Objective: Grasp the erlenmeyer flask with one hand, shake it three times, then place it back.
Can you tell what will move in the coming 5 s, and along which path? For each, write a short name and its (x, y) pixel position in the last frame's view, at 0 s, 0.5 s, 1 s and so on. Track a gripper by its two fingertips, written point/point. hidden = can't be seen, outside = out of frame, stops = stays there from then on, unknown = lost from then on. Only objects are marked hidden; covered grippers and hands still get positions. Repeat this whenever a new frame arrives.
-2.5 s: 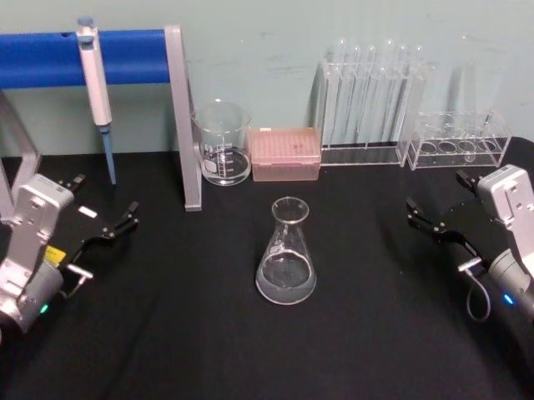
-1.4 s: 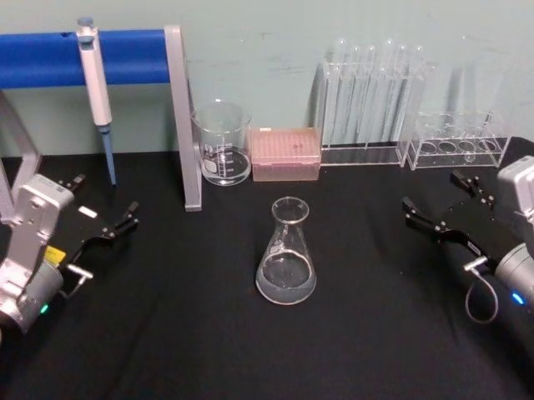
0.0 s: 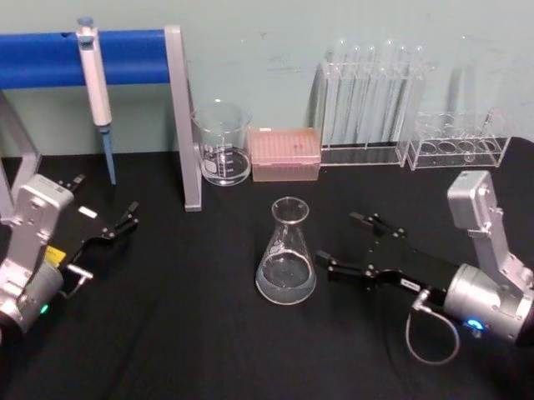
glass erlenmeyer flask: (286, 254) (286, 254) (286, 254) (286, 254) (286, 254) (286, 254) (286, 255) (295, 245) (307, 211) (318, 178) (320, 172)
robot's right gripper: (323, 256)/(355, 220) (293, 251)/(323, 213) (276, 248)/(306, 210) (263, 242)/(293, 205) (261, 240)/(291, 203) (263, 237)/(289, 206) (269, 229)/(283, 213) (279, 221)/(294, 205) (296, 181)/(313, 166) (305, 146)/(323, 131) (307, 139)/(325, 123)

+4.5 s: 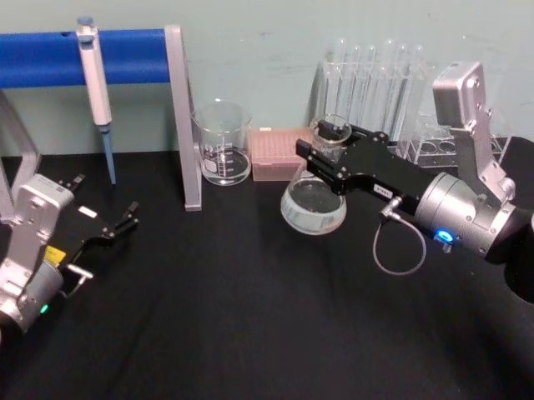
glass erlenmeyer flask: (318, 178) (320, 172) (312, 181) (273, 218) (249, 249) (248, 260) (260, 231) (291, 194) (334, 170) (364, 161) (369, 160)
robot's right gripper: (305, 146)/(323, 131) (307, 139)/(325, 123) (302, 145)/(320, 129) (259, 187)/(273, 166) (231, 224)/(240, 199) (228, 236)/(236, 210) (237, 210)/(248, 186) (275, 161)/(292, 143) (323, 136)/(343, 123) (360, 125)/(382, 116) (369, 124)/(391, 115)

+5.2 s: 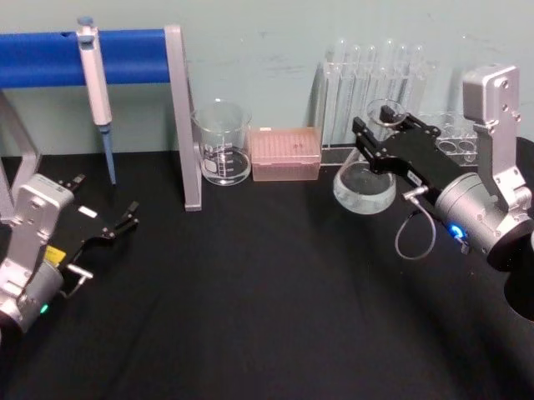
glass erlenmeyer flask: (370, 160) (330, 174) (285, 206) (260, 237) (254, 256) (258, 248) (285, 207) (315, 177) (350, 162) (361, 160) (358, 161)
robot's right gripper: (363, 125)/(385, 116) (319, 139)/(339, 126) (269, 174)/(286, 156) (241, 211)/(254, 188) (235, 235)/(245, 208) (236, 230)/(245, 204) (259, 181)/(275, 161) (308, 137)/(328, 124) (344, 127)/(366, 118) (356, 125)/(379, 117) (351, 126)/(374, 117)

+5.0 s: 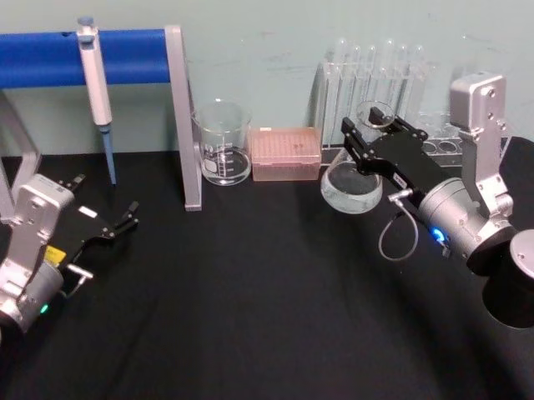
glass erlenmeyer flask: (358, 161) (330, 174) (307, 186) (294, 198) (286, 210) (280, 221) (274, 230) stops
robot's right gripper: (351, 126)/(374, 117) (325, 136)/(346, 126) (294, 155)/(313, 142) (281, 167)/(299, 153) (271, 182)/(288, 167) (263, 194)/(279, 180) (258, 201)/(273, 187) (257, 205)/(272, 190) (256, 206)/(271, 191) (251, 210)/(276, 186) (248, 215)/(282, 183)

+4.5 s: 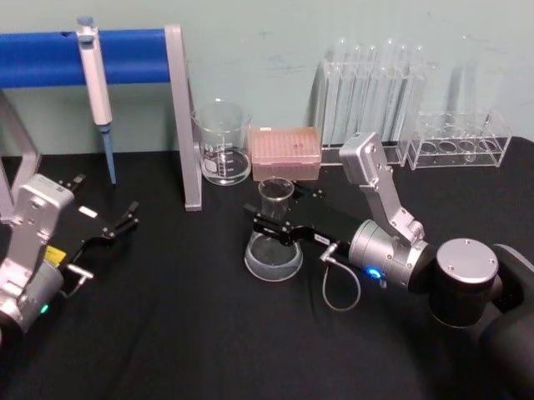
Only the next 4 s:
robot's right gripper: (251, 210)/(276, 186) (248, 215)/(282, 183) (258, 222)/(291, 188) (287, 228)/(318, 191) (312, 186)/(348, 153) (342, 138)/(389, 119) (349, 174)/(394, 159) (344, 197)/(388, 180) (344, 199)/(388, 181)

